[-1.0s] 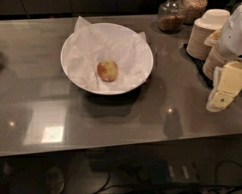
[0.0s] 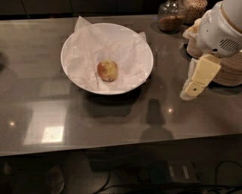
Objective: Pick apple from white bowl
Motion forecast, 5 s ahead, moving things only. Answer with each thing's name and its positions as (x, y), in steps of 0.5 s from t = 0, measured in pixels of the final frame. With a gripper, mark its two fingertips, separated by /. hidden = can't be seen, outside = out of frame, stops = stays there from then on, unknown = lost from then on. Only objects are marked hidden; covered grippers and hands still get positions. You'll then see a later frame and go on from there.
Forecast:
robot gripper: (185, 97)/(184, 35) (167, 87)/(167, 27) (164, 85)/(166, 25) (155, 81)/(158, 22) (134, 74)/(139, 22) (121, 76)/(124, 29) (113, 77)/(115, 38) (114, 78)/(115, 41) (115, 78)/(117, 43) (110, 76)/(112, 49) (107, 77)/(108, 52)

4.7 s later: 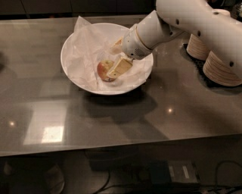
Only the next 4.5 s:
red-yellow apple: (107, 70) (107, 70) (107, 70) (107, 70) (107, 70) (107, 70) (107, 70) (106, 69) (106, 59) (107, 50)
robot gripper: (109, 76)/(110, 51) (106, 78)/(106, 53) (103, 80)/(102, 56) (103, 81)/(102, 57) (104, 82)/(102, 58) (103, 80)/(103, 60) (102, 79)/(103, 61) (101, 77)/(102, 59) (102, 68)/(103, 48) (102, 59)/(104, 38)

